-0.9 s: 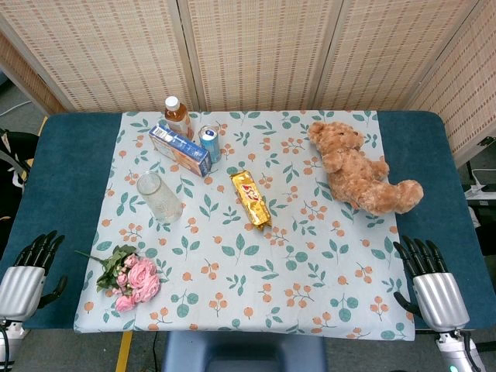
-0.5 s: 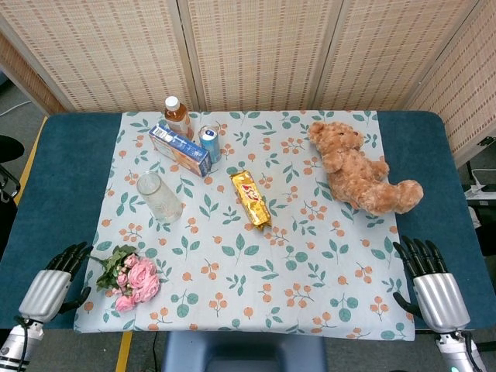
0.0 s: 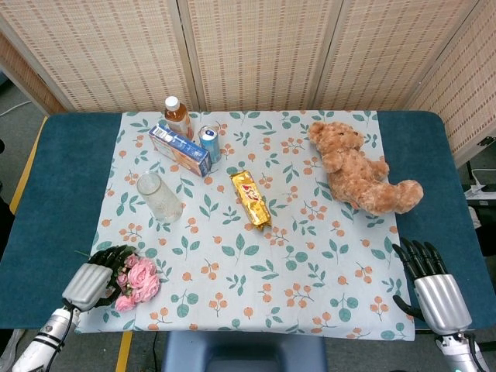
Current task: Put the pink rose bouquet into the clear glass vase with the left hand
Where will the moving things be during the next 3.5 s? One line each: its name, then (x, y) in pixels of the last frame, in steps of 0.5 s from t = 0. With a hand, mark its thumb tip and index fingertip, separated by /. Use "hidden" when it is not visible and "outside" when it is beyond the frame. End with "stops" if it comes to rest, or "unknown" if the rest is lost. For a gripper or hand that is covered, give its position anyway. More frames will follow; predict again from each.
pink rose bouquet: (128, 277) (126, 287) (119, 254) (61, 157) (86, 124) (133, 133) (153, 169) (149, 186)
left robot hand: (119, 291)/(135, 249) (125, 295)/(132, 267) (113, 264)/(118, 235) (71, 180)/(70, 157) (96, 151)/(95, 131) (137, 156)/(138, 136) (157, 184)/(157, 136) (146, 214)/(145, 158)

